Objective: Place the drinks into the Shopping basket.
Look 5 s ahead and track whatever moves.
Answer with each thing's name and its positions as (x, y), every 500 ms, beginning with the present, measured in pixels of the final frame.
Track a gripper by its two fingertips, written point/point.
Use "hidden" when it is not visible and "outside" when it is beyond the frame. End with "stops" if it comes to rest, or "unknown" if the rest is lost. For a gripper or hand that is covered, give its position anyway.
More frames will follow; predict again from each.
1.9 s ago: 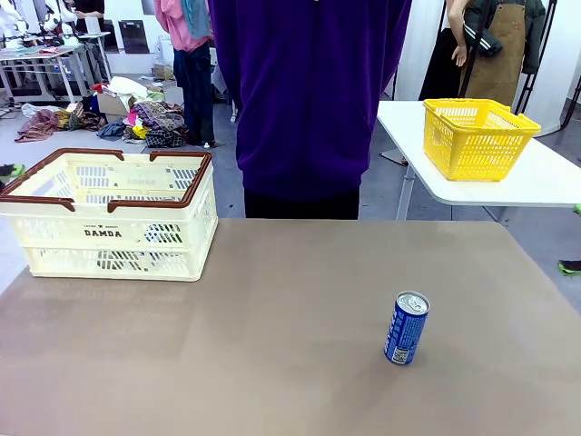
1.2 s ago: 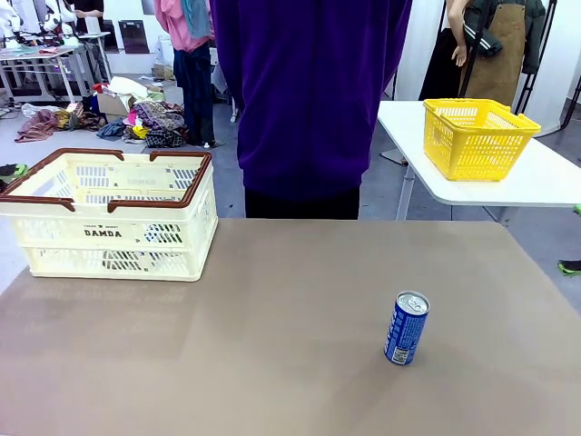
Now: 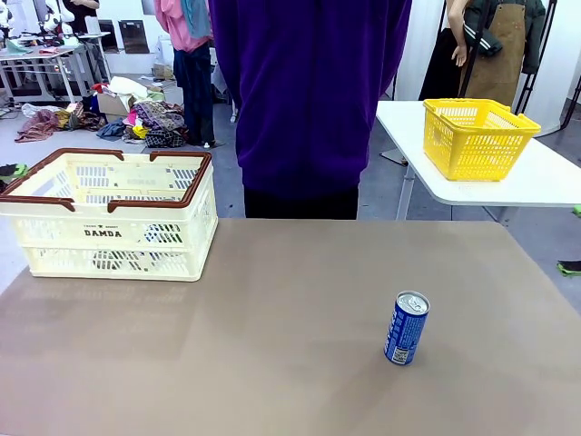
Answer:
blue drink can: (407, 328) (407, 328) (407, 328) (407, 328) (407, 328) (407, 328) (407, 328) (406, 328) (407, 319) (410, 294) (413, 269)
robot's right gripper: (561, 266)/(575, 211) (479, 256)/(444, 221) (466, 278)/(414, 271) (473, 279)/(419, 276) (450, 288)/(394, 288) (438, 302)/(383, 297) (435, 323)/(381, 316) (432, 325)/(380, 317) (423, 329)/(390, 323) (428, 335)/(395, 328) (443, 281)/(406, 275)

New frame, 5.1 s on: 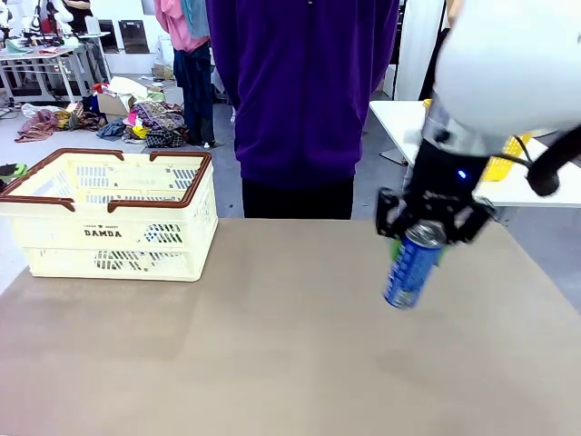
blue drink can: (414, 264) (258, 267) (251, 287) (245, 307) (242, 315) stops
robot's left gripper: outside/(26, 169) outside/(26, 169) outside/(26, 169) outside/(26, 169) outside/(26, 169) outside/(26, 169) outside/(25, 169) outside/(25, 169) outside/(25, 169) outside/(26, 170) (140, 114)/(128, 160)
robot's right gripper: (430, 263)/(393, 258) (273, 260)/(239, 265) (239, 301)/(211, 314) (250, 298)/(223, 311) (256, 286)/(212, 305) (272, 250)/(221, 254) (429, 203)/(407, 149) outside outside outside outside

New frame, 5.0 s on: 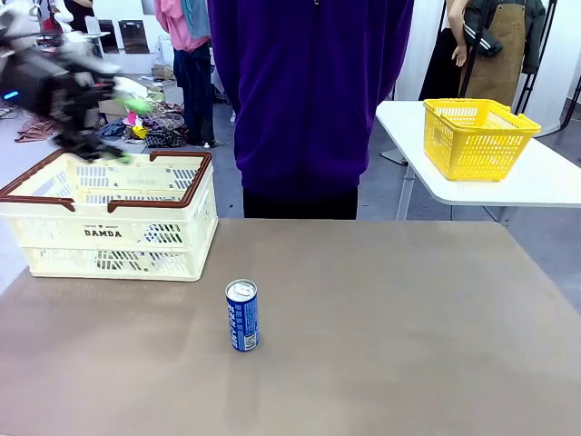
blue drink can: (242, 315) (242, 315) (242, 315) (242, 315) (242, 315) (242, 315) (242, 315) (242, 315) (242, 315) (242, 315) (233, 297)
robot's left gripper: (140, 114)/(128, 160) (242, 196)/(191, 215) (235, 212)/(183, 225) (245, 226)/(194, 239) (273, 270)/(221, 280) (261, 277)/(210, 285) (265, 292)/(215, 298) (264, 309)/(215, 312) (261, 312)/(222, 315) (260, 312)/(229, 314) (261, 306)/(231, 308)

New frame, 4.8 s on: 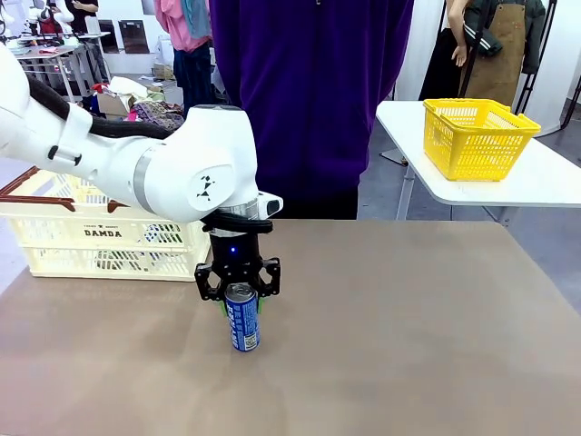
blue drink can: (242, 315) (220, 271) (194, 196) (188, 192) (160, 165) (82, 124) (37, 138) (46, 154) (54, 171) (63, 187) (74, 201)
robot's left gripper: (260, 312)/(230, 314) (241, 269)/(207, 268) (217, 198)/(181, 193) (218, 212)/(182, 207) (185, 160)/(151, 159) (87, 103)/(56, 104) (53, 142)/(21, 143) (56, 141)/(25, 143) (74, 168)/(47, 166) (77, 189)/(55, 185) (87, 203)/(66, 200)

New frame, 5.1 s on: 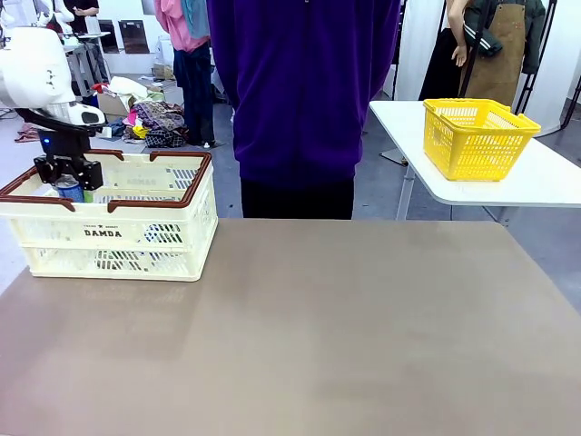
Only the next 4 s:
blue drink can: (76, 203) (87, 211) (111, 243) stops
robot's left gripper: (89, 205)/(68, 201) (95, 201)/(69, 197) (98, 196)/(64, 191) (100, 176)/(68, 175) (61, 165)/(50, 174) (6, 153)/(25, 189) outside/(13, 172) (2, 135)/(18, 181) (1, 135)/(17, 181)

